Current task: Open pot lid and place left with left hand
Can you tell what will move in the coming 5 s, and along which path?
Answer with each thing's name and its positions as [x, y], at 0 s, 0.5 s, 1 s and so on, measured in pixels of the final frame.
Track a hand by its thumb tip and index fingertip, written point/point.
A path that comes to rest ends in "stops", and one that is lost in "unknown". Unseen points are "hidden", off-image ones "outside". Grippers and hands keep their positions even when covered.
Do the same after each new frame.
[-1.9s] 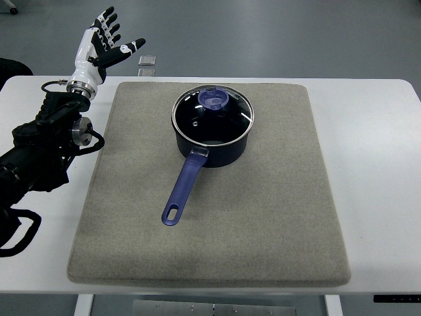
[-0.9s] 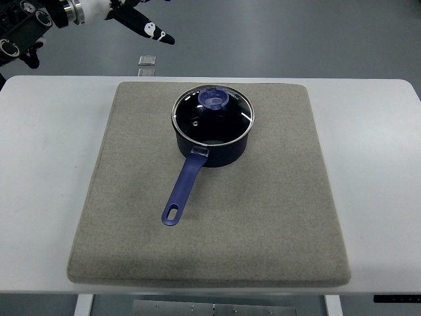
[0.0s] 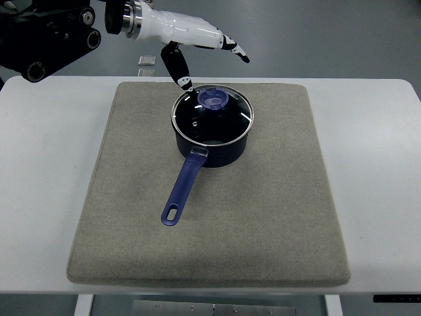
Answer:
left robot hand: [195, 95]/[249, 62] [184, 105]/[239, 83] [182, 112]/[236, 94] [181, 115]/[234, 97] [181, 113]/[234, 95] [186, 112]/[237, 94] [195, 113]/[244, 93] [197, 111]/[240, 94] [200, 110]/[235, 98] [197, 111]/[230, 100] [198, 106]/[230, 96]

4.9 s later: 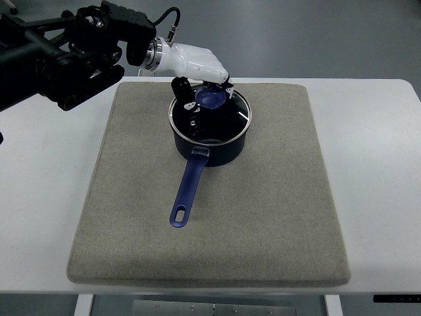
glass lid with blue knob: [210, 115] [211, 94] [160, 64] [124, 91] [118, 122] [121, 131] [126, 135] [130, 136] [132, 136] stops
left robot hand: [198, 109]/[231, 98] [198, 90]/[228, 82] [151, 62]/[174, 49] [116, 89]/[138, 77] [111, 120]/[133, 109] [114, 129]/[135, 118] [119, 134]/[139, 122] [124, 136]/[143, 123] [126, 136]/[146, 122] [128, 137]/[149, 121] [129, 136]/[154, 116]

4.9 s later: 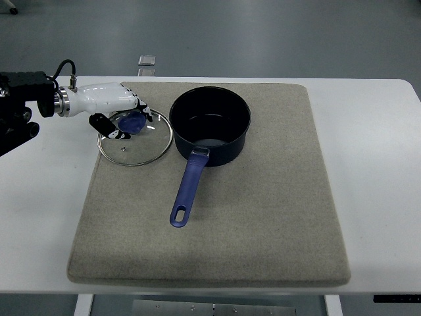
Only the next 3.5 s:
left robot hand: [130, 137]/[151, 120] [128, 125]/[158, 94] [121, 89]/[146, 51] outside [117, 1]/[95, 0] [123, 7]/[106, 0] [105, 4]/[88, 0] [92, 1]/[74, 0]

